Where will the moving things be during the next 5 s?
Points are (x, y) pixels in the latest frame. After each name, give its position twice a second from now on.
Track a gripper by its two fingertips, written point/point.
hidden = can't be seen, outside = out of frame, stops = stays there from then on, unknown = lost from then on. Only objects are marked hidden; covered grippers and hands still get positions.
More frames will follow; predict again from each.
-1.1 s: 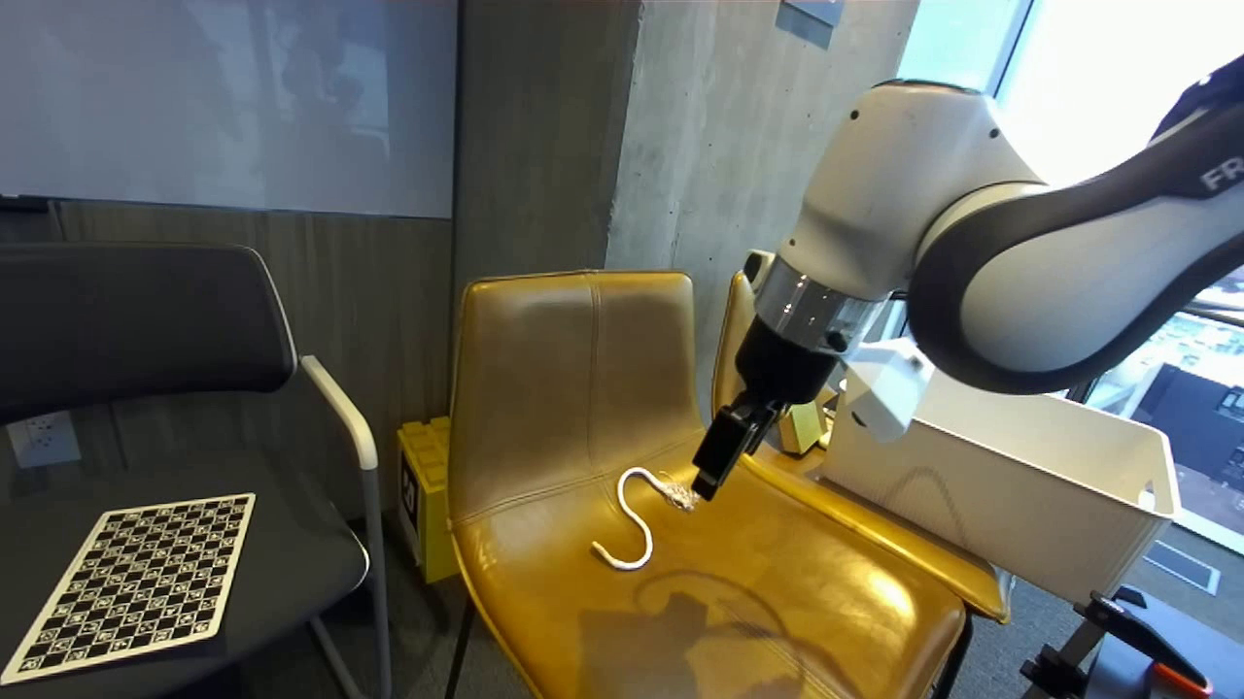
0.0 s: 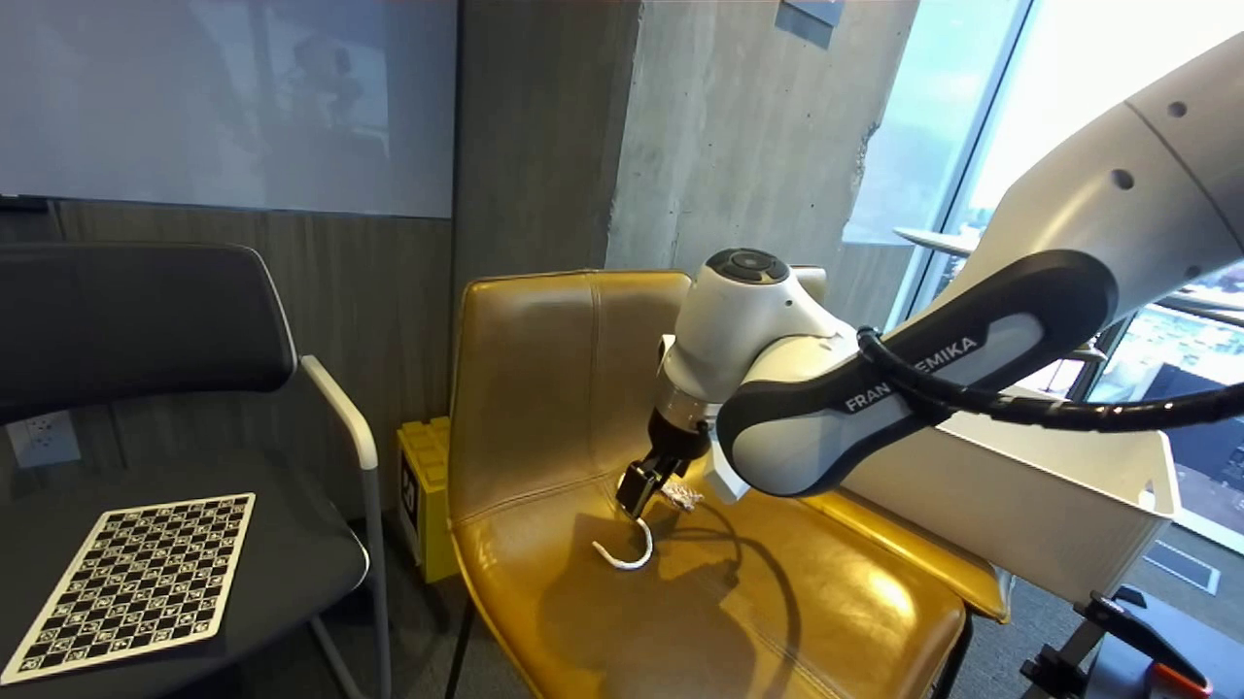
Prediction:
white rope: (643, 516) (644, 516) (650, 512) (669, 500) (701, 479) (770, 416) (885, 306) (1008, 297) (1064, 348) (1074, 362) hidden
gripper: (674, 473)/(633, 512) (677, 488)/(637, 527) (675, 492)/(639, 527) (674, 502)/(660, 515) (688, 500)/(688, 500) (738, 400)/(738, 400) (873, 290)/(873, 290) (1005, 276)/(1005, 276) (1069, 341)/(1069, 341) (1076, 355)/(1075, 356) (1075, 349)/(1068, 369)

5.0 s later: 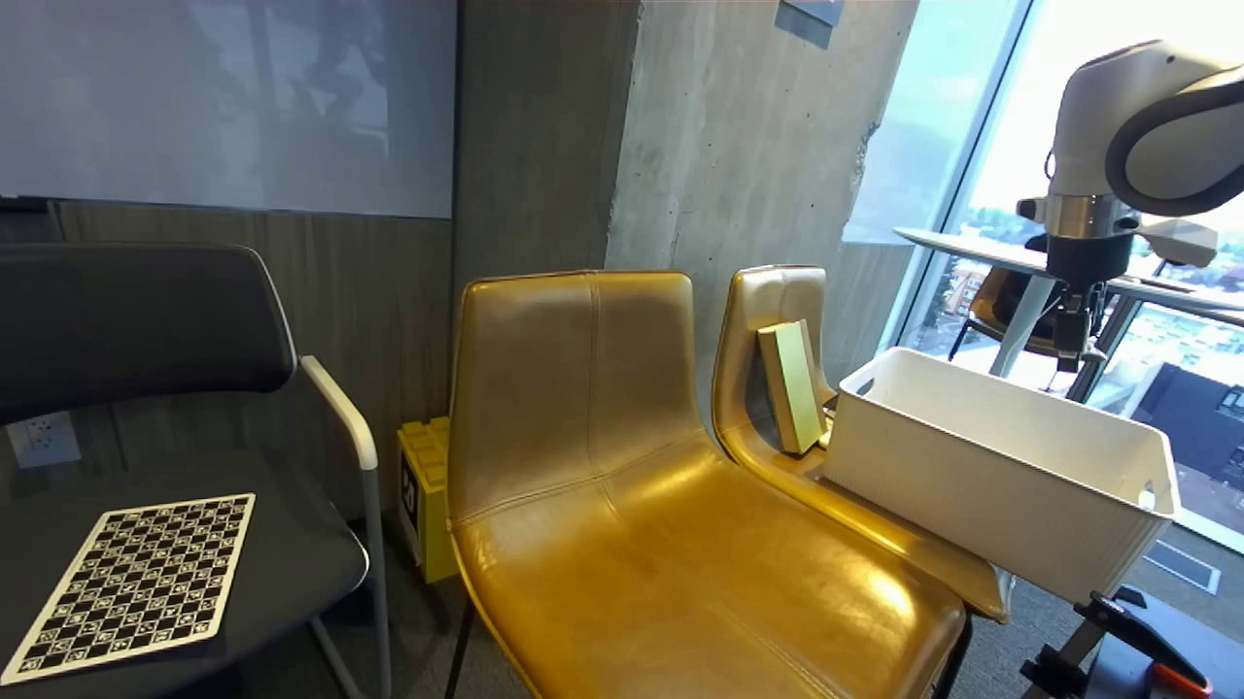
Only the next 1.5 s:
gripper: (1075, 349)/(1068, 369) (1076, 346)/(1074, 366) (1109, 300)/(1137, 286) (1123, 273)/(1162, 248)

